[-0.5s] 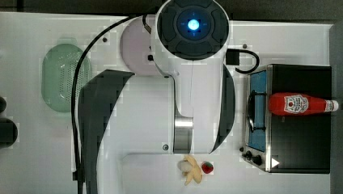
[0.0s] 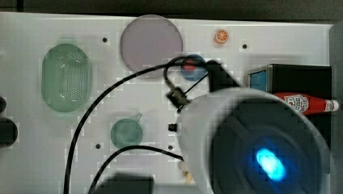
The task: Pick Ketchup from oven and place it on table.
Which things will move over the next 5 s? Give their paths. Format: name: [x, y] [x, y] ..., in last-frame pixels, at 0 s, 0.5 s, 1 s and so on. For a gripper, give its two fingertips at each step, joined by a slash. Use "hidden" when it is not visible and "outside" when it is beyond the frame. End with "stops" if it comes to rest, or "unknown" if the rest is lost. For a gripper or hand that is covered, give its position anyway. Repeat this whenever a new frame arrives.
red ketchup bottle: [301, 104] [301, 104] [301, 104] [301, 104] [301, 104] [301, 104] [307, 102] [306, 98] [253, 81] hidden hidden
gripper: [209, 136]/[181, 104] [249, 121]/[229, 83] [320, 126]/[315, 91] [327, 130]/[326, 98] [302, 114]/[302, 86] [294, 119]/[293, 93] [302, 114]/[302, 95] [307, 114]/[305, 92] [254, 92]/[243, 68] [171, 94]/[154, 78] [173, 116]/[160, 102]

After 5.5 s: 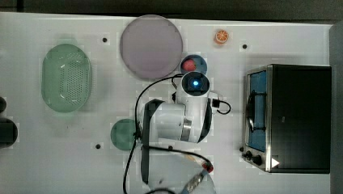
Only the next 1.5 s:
gripper: [191, 119]/[181, 107] [188, 123]/[174, 107] [179, 95]/[160, 76] [188, 74]/[163, 46]

